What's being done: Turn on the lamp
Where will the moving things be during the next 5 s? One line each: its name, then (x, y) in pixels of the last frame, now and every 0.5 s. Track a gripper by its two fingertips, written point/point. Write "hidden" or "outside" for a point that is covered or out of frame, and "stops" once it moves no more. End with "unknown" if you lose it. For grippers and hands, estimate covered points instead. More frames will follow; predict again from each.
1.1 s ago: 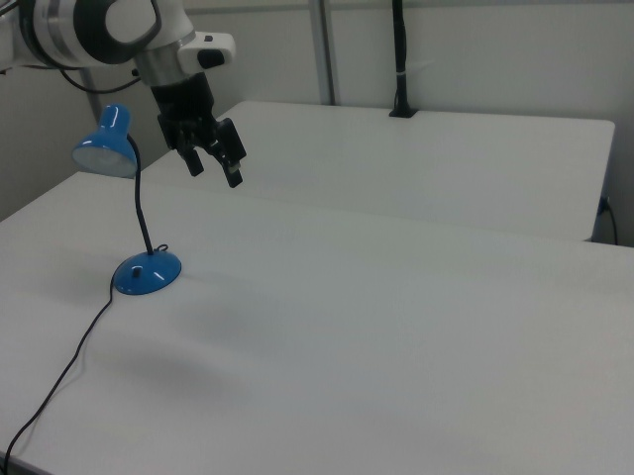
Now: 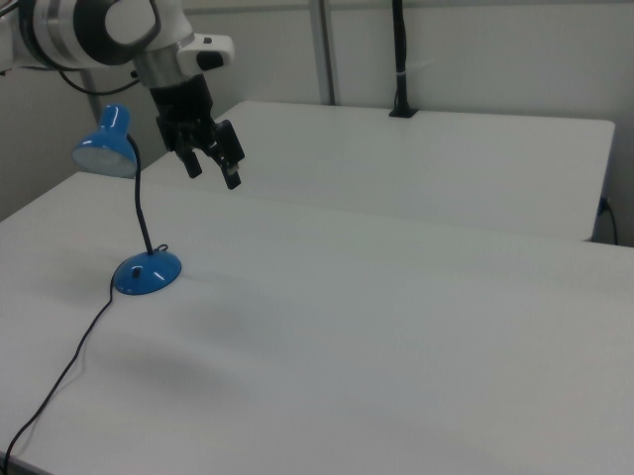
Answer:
gripper: (235, 186)/(200, 177) (228, 200)/(181, 199) (220, 207)/(168, 209) (213, 218)/(163, 220) (187, 231)/(173, 231) (169, 236)/(169, 236) (164, 242)/(163, 242) (148, 238)/(147, 238) (119, 260)/(119, 260) (107, 262)/(106, 262) (113, 251)/(113, 251)

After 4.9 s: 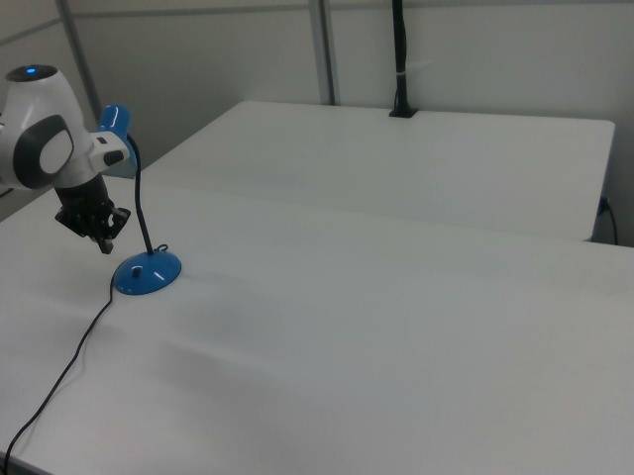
gripper: (110, 250)/(110, 250) (121, 257)/(120, 257) (127, 260)/(127, 260) (137, 260)/(137, 260) (136, 263)/(136, 263) (139, 268)/(138, 268) (139, 266)/(139, 266) (140, 266)/(139, 266) (140, 266)/(140, 267) (118, 270)/(117, 271) (110, 271)/(83, 276)

